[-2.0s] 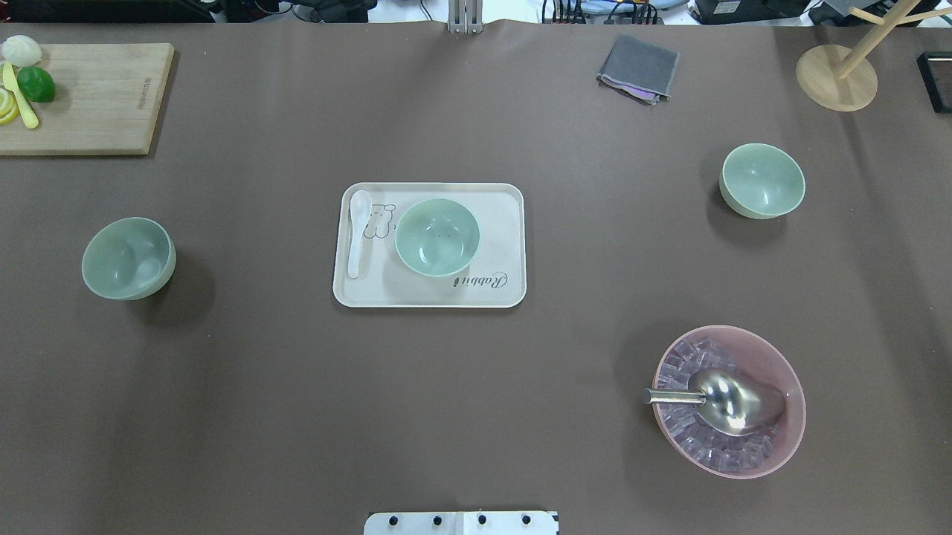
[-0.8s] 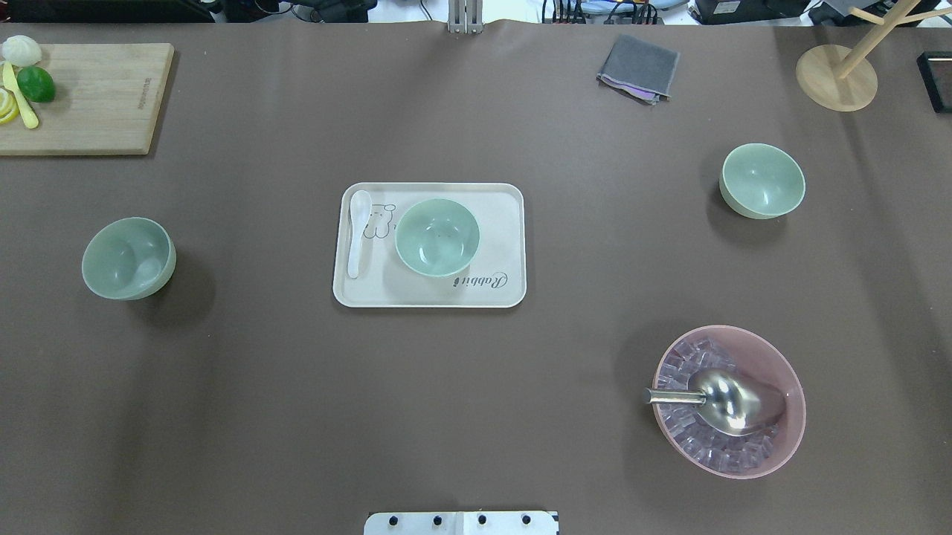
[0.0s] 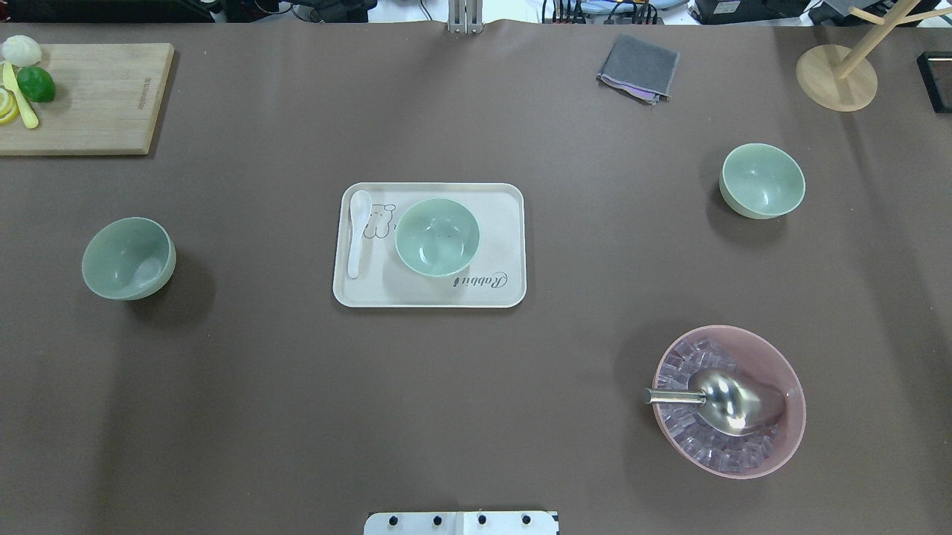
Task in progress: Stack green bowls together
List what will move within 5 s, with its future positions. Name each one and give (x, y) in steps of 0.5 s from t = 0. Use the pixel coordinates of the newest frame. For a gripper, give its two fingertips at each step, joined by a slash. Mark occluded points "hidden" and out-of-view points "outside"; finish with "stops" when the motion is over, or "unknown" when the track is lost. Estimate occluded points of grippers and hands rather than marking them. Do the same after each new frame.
green bowl: (763, 181) (763, 181) (763, 181) (763, 181) (763, 181) (763, 181) (763, 181) (763, 181) (763, 184) (745, 176) (718, 155)
robot's left gripper: outside outside outside outside outside/(3, 208) outside/(48, 219) (12, 225)/(65, 219) (14, 224)/(67, 217) (13, 225)/(66, 218) (29, 237)/(82, 232) (60, 264)/(107, 263)
robot's right gripper: outside outside outside (927, 201)/outside (837, 166)/(883, 149) (777, 147)/(822, 132) (778, 166)/(821, 152) (779, 178)/(812, 167) (789, 180)/(792, 179) (771, 172)/(774, 171) (746, 154)/(749, 154)

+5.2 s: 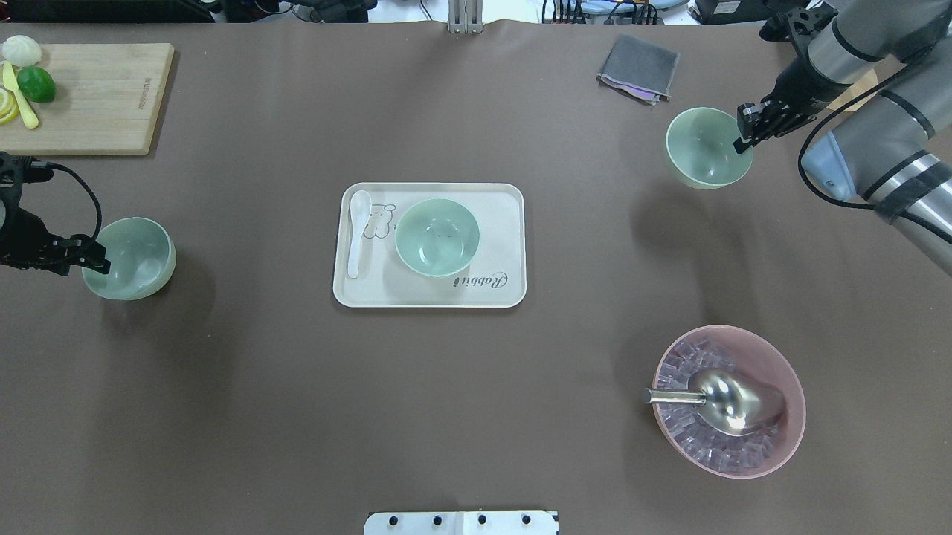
green bowl: (708, 147) (681, 145) (635, 151) (558, 163) (496, 182) (461, 194) (442, 199) (433, 205) (430, 216) (432, 230) (433, 233)
green bowl: (128, 259) (128, 264) (156, 262) (185, 234) (200, 221) (209, 215) (221, 208) (228, 203) (228, 202) (229, 202) (281, 193)
robot's left gripper: (67, 268)/(106, 267) (91, 271)/(94, 271) (120, 266)/(123, 266) (149, 241)/(152, 241) (163, 228)/(166, 228) (171, 223)/(174, 223) (186, 217)/(189, 216) (191, 215)/(194, 214) (191, 215)/(194, 214) (191, 214)/(194, 214) (217, 203)/(220, 202)
robot's right gripper: (737, 150)/(739, 150) (715, 148)/(717, 148) (667, 158)/(670, 158) (596, 175)/(599, 176) (534, 198)/(537, 199) (501, 210)/(504, 211) (485, 216)/(488, 217) (475, 219)/(478, 219) (471, 229)/(474, 230) (459, 225)/(487, 232) (492, 184)/(545, 201)

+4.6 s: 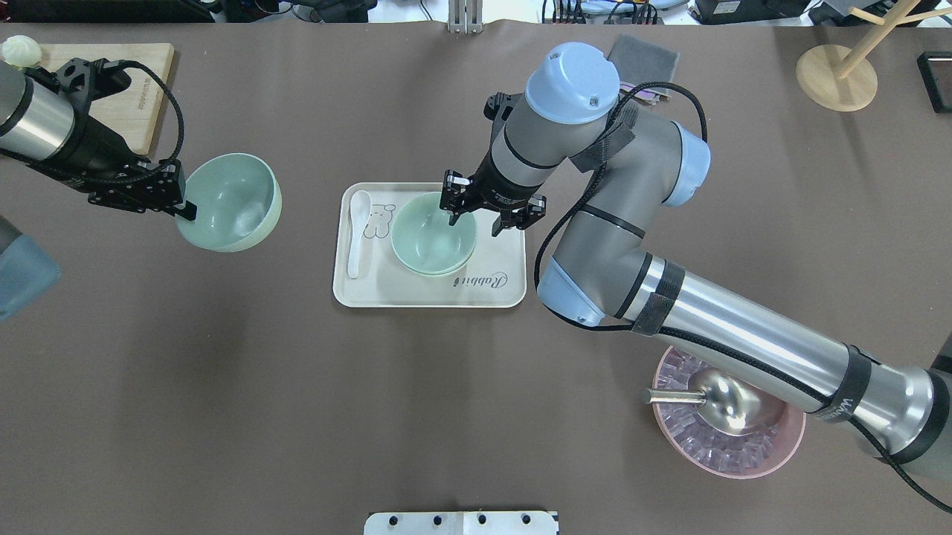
green bowl: (229, 202) (296, 191) (363, 185) (414, 203) (440, 212) (446, 209) (442, 214) (434, 224) stops
robot's left gripper: (192, 214)/(195, 214) (236, 200)/(239, 199) (323, 202)/(327, 201) (373, 222)/(377, 221) (397, 227)/(401, 226) (405, 222)/(408, 221) (406, 221)/(409, 220) (395, 222)/(416, 217) (366, 213)/(421, 198) (256, 185)/(315, 177) (67, 160)/(132, 174)
robot's right gripper: (456, 219)/(493, 229) (525, 173)/(577, 190) (678, 148)/(728, 161) (781, 150)/(830, 156) (800, 154)/(849, 158) (801, 154)/(849, 158) (801, 154)/(848, 158) (801, 155)/(848, 159) (801, 154)/(849, 159) (835, 140)/(884, 141) (909, 136)/outside

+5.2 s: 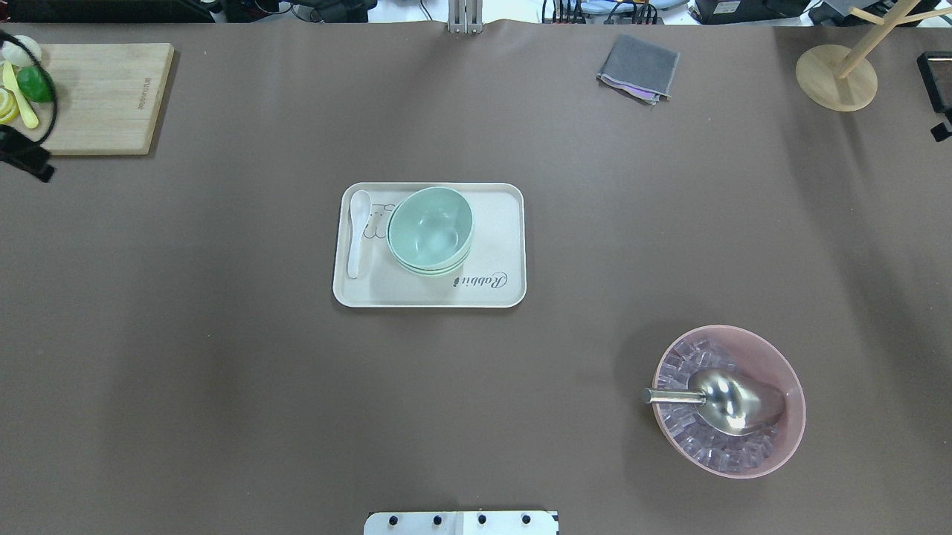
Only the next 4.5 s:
robot's left gripper: outside/(48, 176) outside outside outside outside outside stops
robot's right gripper: (936, 136)/outside outside outside outside outside outside outside outside outside outside

